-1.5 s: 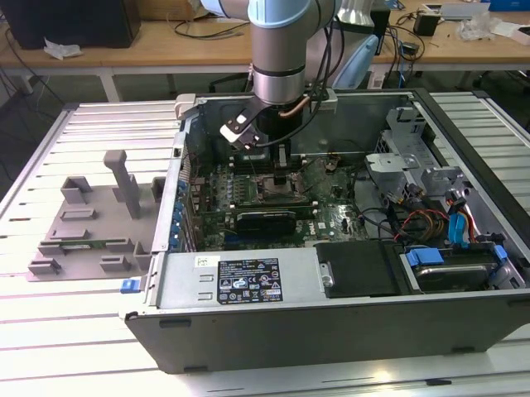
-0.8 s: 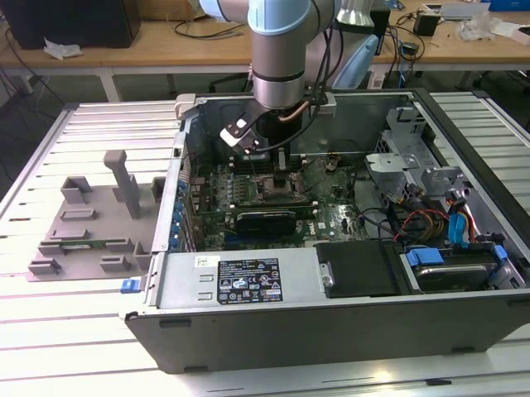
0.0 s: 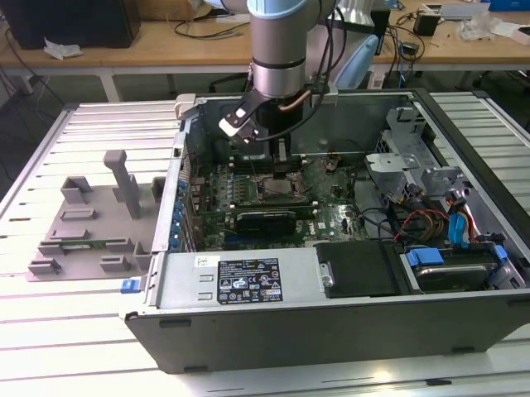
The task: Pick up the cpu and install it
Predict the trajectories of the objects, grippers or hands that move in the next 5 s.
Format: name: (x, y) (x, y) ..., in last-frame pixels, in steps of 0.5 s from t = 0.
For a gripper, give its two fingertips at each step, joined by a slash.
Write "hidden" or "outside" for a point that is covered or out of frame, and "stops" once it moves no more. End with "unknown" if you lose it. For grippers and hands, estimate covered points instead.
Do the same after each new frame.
gripper: (280, 178)/(280, 178) (280, 168)/(280, 167) (281, 165)/(281, 165) (281, 165)/(281, 165) (281, 165)/(281, 165) (281, 165)/(281, 165) (281, 161)/(281, 161) (282, 160)/(281, 160) (290, 160)/(289, 159) (301, 159)/(301, 159) (313, 159)/(313, 159)

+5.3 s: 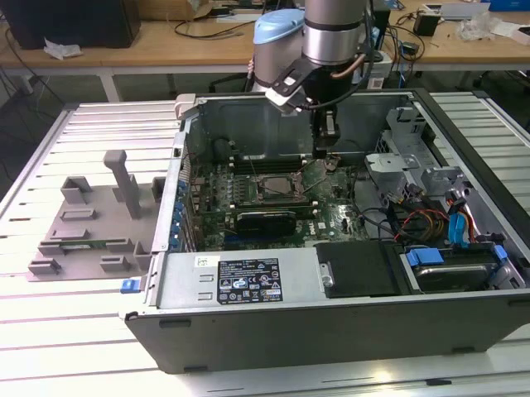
metal CPU socket load plate: (312, 175) (312, 175) (312, 175) (312, 175) (312, 175) (312, 175) (312, 174) (312, 174) (310, 172) (302, 172) (285, 180)
gripper: (320, 159)/(320, 159) (327, 160)/(326, 159) (331, 162)/(331, 162) (335, 165)/(335, 165) (333, 170)/(333, 170) (333, 172)/(333, 171) (332, 172)/(332, 172) (329, 172)/(329, 172) (324, 171)/(324, 171) (314, 171)/(314, 171) (298, 171)/(298, 171)

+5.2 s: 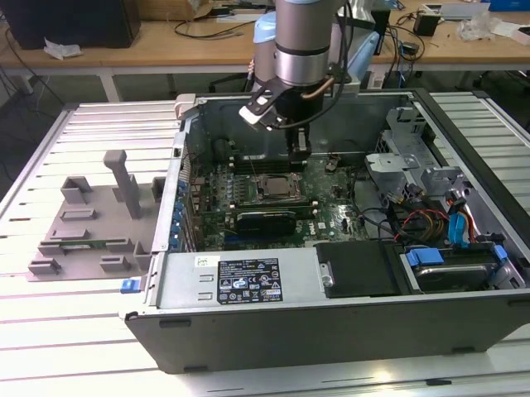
gripper: (294, 171)/(294, 171) (291, 171)/(291, 171) (286, 172)/(286, 172) (281, 173)/(281, 173) stops

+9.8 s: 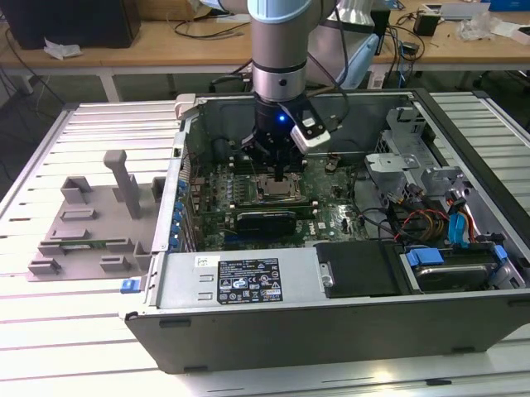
gripper: (278, 180)/(278, 180) (272, 180)/(272, 180) (271, 181)/(270, 181) (267, 183)/(267, 183) stops

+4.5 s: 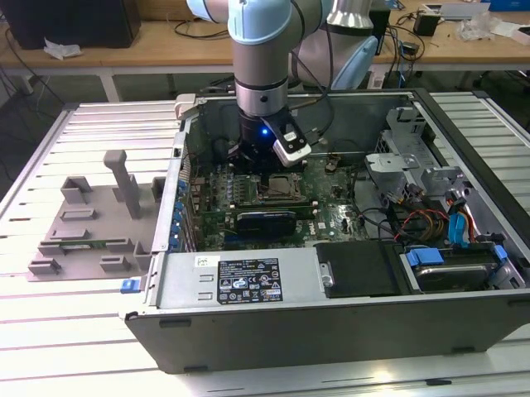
gripper: (266, 186)/(265, 186) (266, 186)/(266, 186) (267, 185)/(267, 185) (267, 181)/(266, 181) (267, 177)/(267, 178) (272, 177)/(272, 177) (279, 177)/(278, 177) (280, 173)/(280, 173) stops

